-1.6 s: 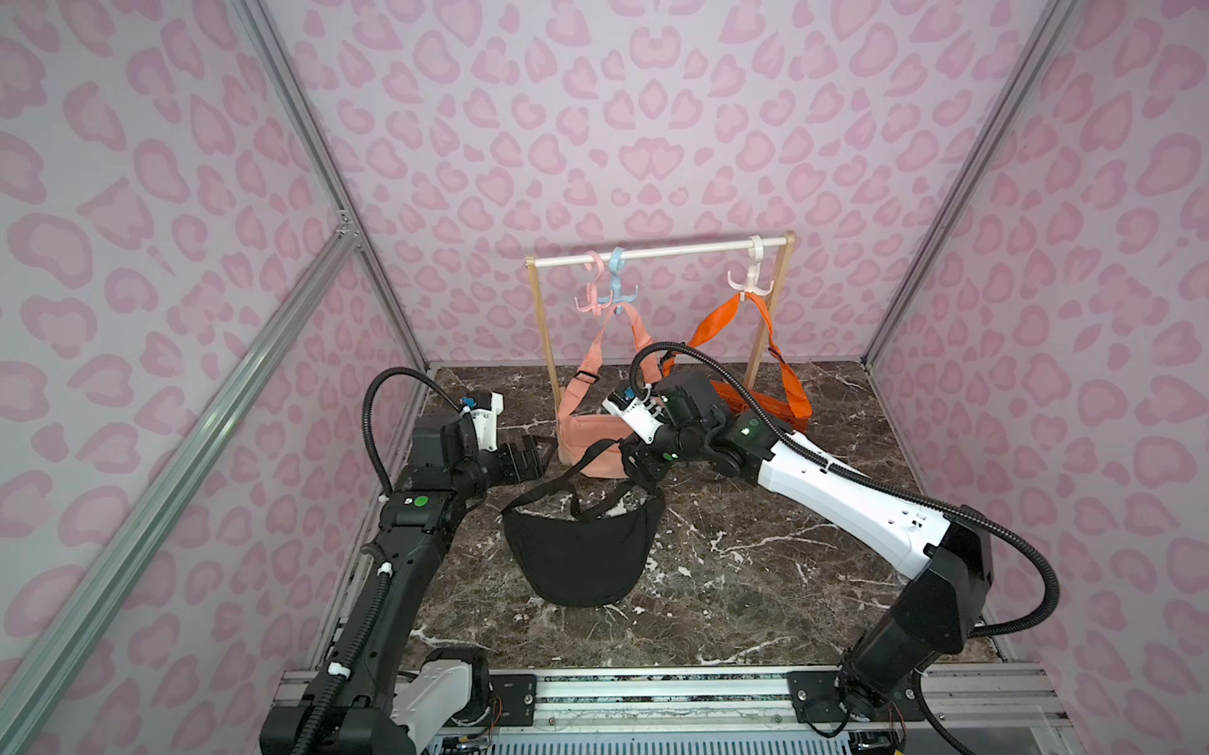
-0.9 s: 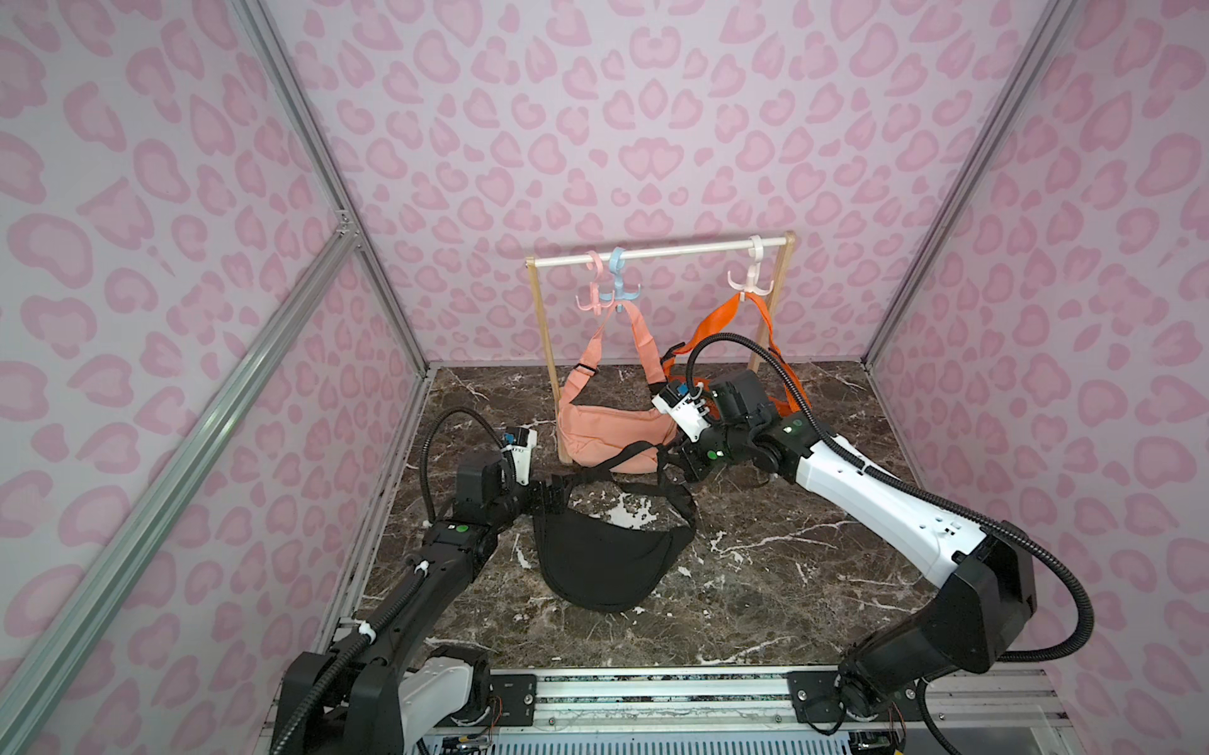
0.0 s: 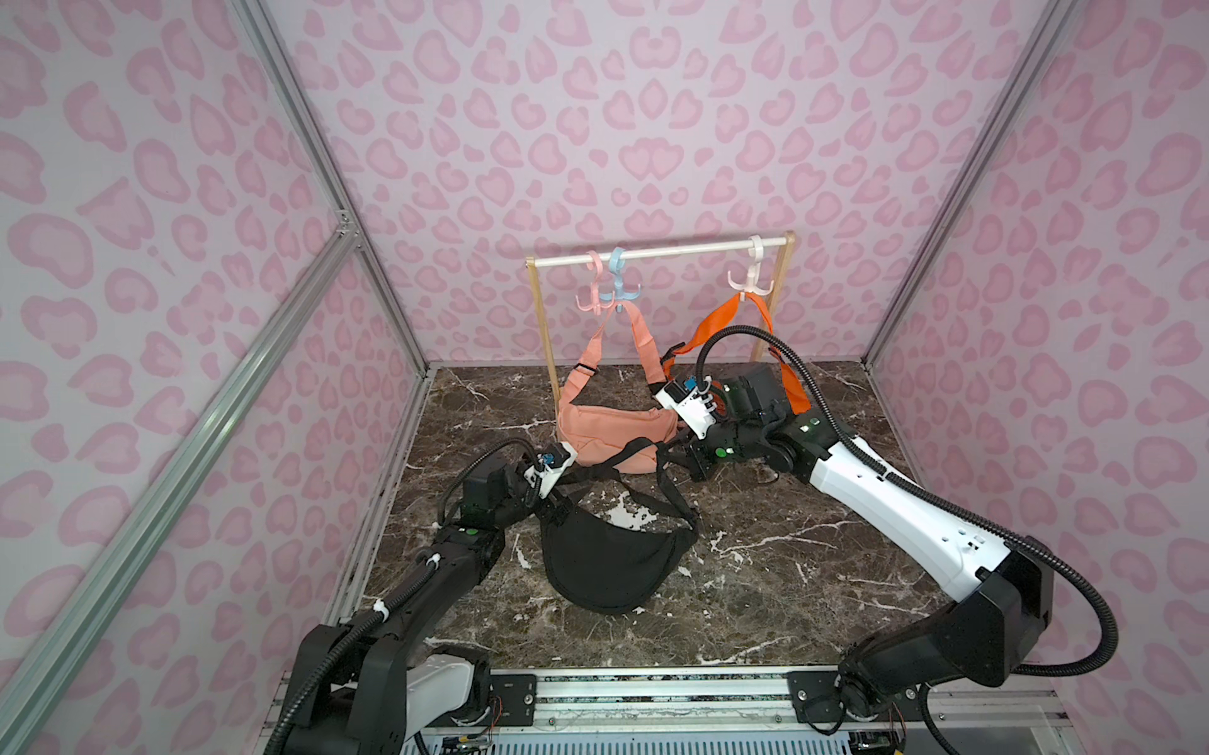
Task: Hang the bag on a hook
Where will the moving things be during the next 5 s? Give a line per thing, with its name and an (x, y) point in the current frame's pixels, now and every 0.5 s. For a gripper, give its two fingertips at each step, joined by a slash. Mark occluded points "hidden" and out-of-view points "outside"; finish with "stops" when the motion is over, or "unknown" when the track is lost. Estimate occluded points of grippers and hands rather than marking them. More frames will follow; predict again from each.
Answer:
black crossbody bag: (616, 542) (616, 545) (616, 547) (615, 551) (613, 551) (610, 551) (612, 554) (604, 449) (597, 404) (592, 385) (593, 382)
robot's left gripper: (563, 456)/(590, 488) (577, 463)/(597, 494) (586, 465)/(587, 466) (583, 439)/(584, 440) (581, 446)/(582, 447) (579, 445)/(580, 446) (569, 447)/(571, 448) (539, 406)/(540, 406) (498, 360)/(500, 360) (479, 341)/(480, 341) (480, 325)/(482, 326)
robot's right gripper: (658, 455)/(659, 454) (650, 463)/(651, 462) (644, 467)/(644, 466) (641, 502)/(659, 483) (662, 547)/(687, 528) (664, 534)/(689, 521) (674, 514)/(676, 513) (663, 413)/(664, 412) (673, 336)/(674, 335) (687, 309)/(688, 309) (681, 304)/(682, 303)

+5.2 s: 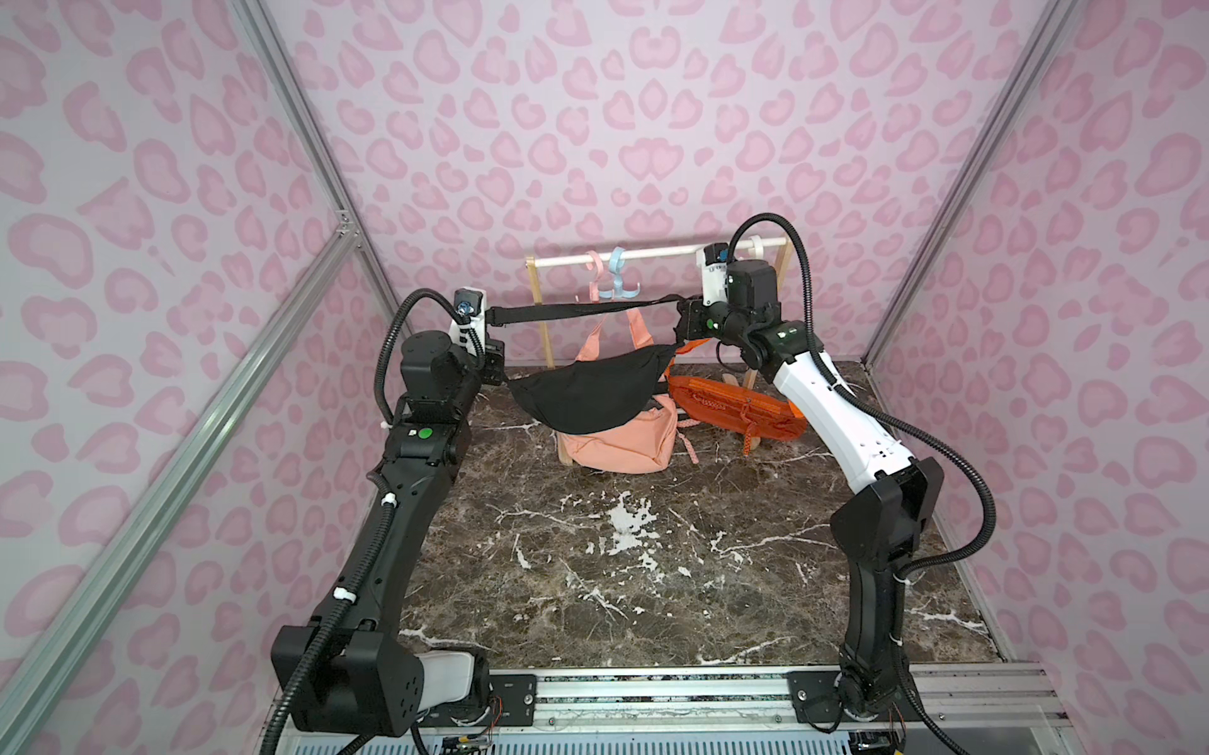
robot's left gripper: (482, 324)/(484, 324) (482, 317)/(483, 317) (485, 307)/(486, 308) (488, 332)/(489, 332) (480, 360)/(509, 364) (453, 375)/(512, 383) (476, 374)/(529, 383) (458, 418)/(514, 424) (447, 464)/(501, 460) (467, 470)/(517, 471) (474, 466)/(521, 467)
robot's right gripper: (680, 305)/(681, 305) (677, 309)/(678, 309) (671, 293)/(673, 293) (661, 321)/(662, 321) (643, 346)/(668, 341) (688, 367)/(737, 357) (727, 389)/(778, 386) (774, 427)/(825, 429) (794, 456)/(845, 459) stops

